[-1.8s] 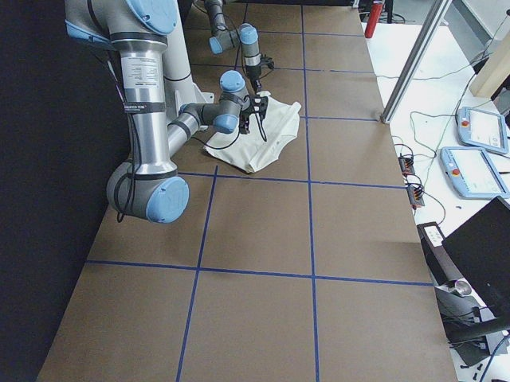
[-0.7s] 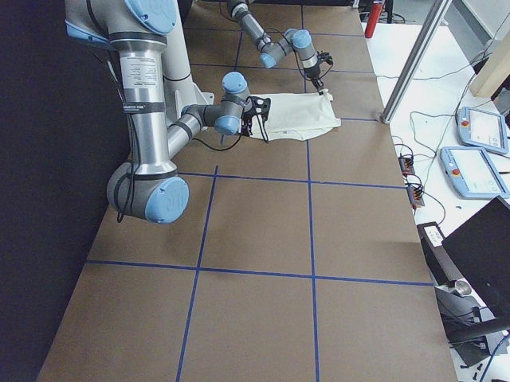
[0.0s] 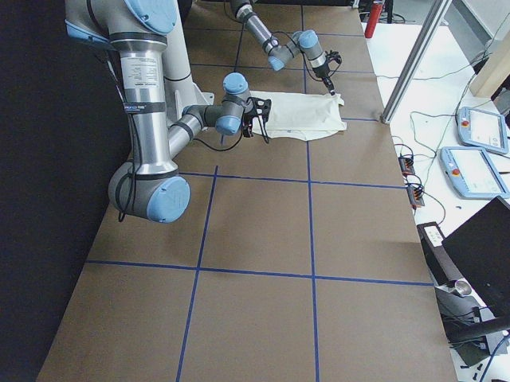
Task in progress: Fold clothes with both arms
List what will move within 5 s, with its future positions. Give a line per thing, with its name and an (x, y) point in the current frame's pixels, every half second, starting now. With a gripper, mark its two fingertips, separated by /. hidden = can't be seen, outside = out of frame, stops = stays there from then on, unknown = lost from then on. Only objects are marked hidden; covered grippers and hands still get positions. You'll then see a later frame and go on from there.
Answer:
robot's left gripper: (333, 90)/(335, 93) (326, 75)/(329, 82) (311, 61)/(313, 68) (308, 61)/(310, 67) (308, 62)/(310, 68) (306, 64)/(308, 70) (303, 66)/(306, 72) (302, 67)/(304, 73) (287, 71)/(291, 75) (257, 86)/(263, 91) (249, 93)/(256, 98)
robot's right gripper: (257, 117)/(253, 134) (262, 109)/(260, 124) (259, 114)/(260, 126) (253, 121)/(254, 131) (251, 124)/(253, 134) (254, 131)/(256, 140) (253, 138)/(255, 148) (266, 124)/(268, 135) (271, 111)/(273, 124) stops

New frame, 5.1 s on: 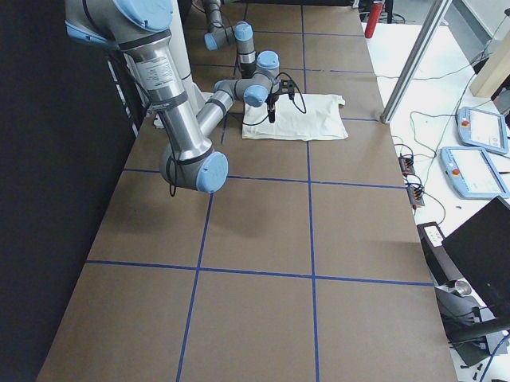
cream white shirt: (294, 117) (294, 117) (293, 117) (292, 116) (292, 116) (291, 115) (291, 115) (291, 115) (289, 114) (282, 113) (276, 113)
robot's left gripper: (249, 93)/(256, 98) (249, 92)/(255, 98) (249, 94)/(254, 99) (250, 97)/(250, 97) (248, 91)/(248, 91) (247, 91)/(248, 92) (248, 91)/(248, 92) (247, 91)/(248, 92) (248, 92)/(248, 93) (248, 92)/(248, 93) (234, 88)/(234, 89)
robot's right gripper: (271, 107)/(272, 122) (272, 107)/(273, 122) (272, 107)/(273, 122) (272, 107)/(273, 122) (269, 105)/(266, 120) (259, 114)/(251, 126) (252, 121)/(242, 132) (247, 125)/(237, 135) (244, 129)/(241, 132) (245, 123)/(245, 124) (235, 116)/(234, 117)

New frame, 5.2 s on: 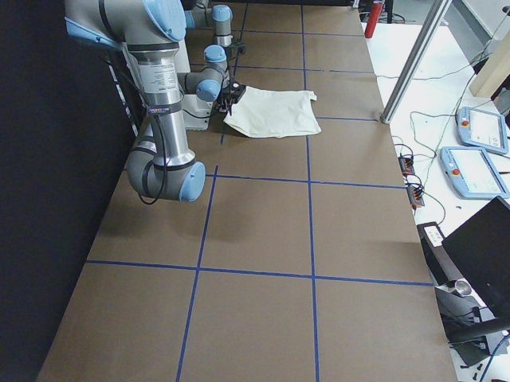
cream white shirt: (273, 112) (277, 112) (280, 112) (284, 112) (289, 111) (293, 111) (295, 110) stops
robot's left gripper: (226, 85)/(227, 85) (226, 81)/(226, 81) (263, 78)/(263, 78) (288, 83)/(289, 83) (297, 86)/(297, 86) (302, 85)/(302, 86) (304, 85)/(304, 85) (315, 75)/(320, 80) (304, 83)/(310, 85) (293, 89)/(300, 90) (288, 87)/(296, 88)
robot's right gripper: (228, 113)/(227, 113) (233, 106)/(233, 107) (267, 104)/(266, 105) (298, 109)/(297, 109) (307, 114)/(306, 114) (310, 114)/(309, 115) (311, 115)/(310, 117) (320, 109)/(313, 123) (326, 109)/(319, 124) stops

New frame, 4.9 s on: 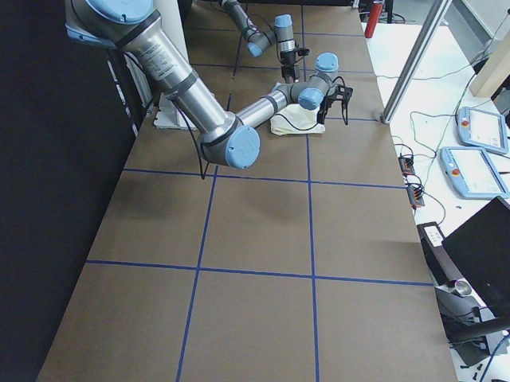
robot's left gripper: (289, 87)/(296, 89) (288, 87)/(295, 89) (287, 88)/(295, 89) (287, 88)/(294, 89) (283, 90)/(291, 91) (278, 93)/(285, 94) (267, 98)/(273, 100) (261, 98)/(267, 99) (257, 87)/(260, 88) (274, 59)/(276, 60) (300, 21)/(297, 27)
robot's right gripper: (329, 108)/(322, 124) (328, 109)/(322, 124) (328, 109)/(322, 124) (328, 109)/(322, 124) (328, 109)/(322, 124) (328, 110)/(321, 125) (328, 111)/(321, 126) (328, 111)/(321, 126) (327, 111)/(321, 126) (325, 117)/(319, 133) (324, 142)/(323, 159)

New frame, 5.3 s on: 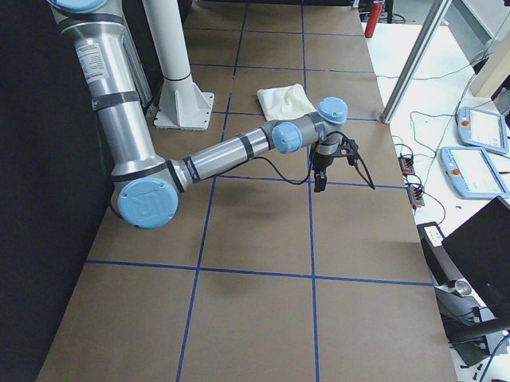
robot's left gripper: outside/(301, 5) outside outside stops
robot's right gripper: (316, 169)/(318, 189) (295, 203)/(297, 227) (290, 210)/(292, 235) (284, 219)/(283, 245) (281, 234)/(280, 262) (279, 244)/(280, 273) (278, 245)/(279, 274) (279, 244)/(280, 273) (283, 242)/(284, 271) (290, 240)/(291, 269) (296, 247)/(298, 275)

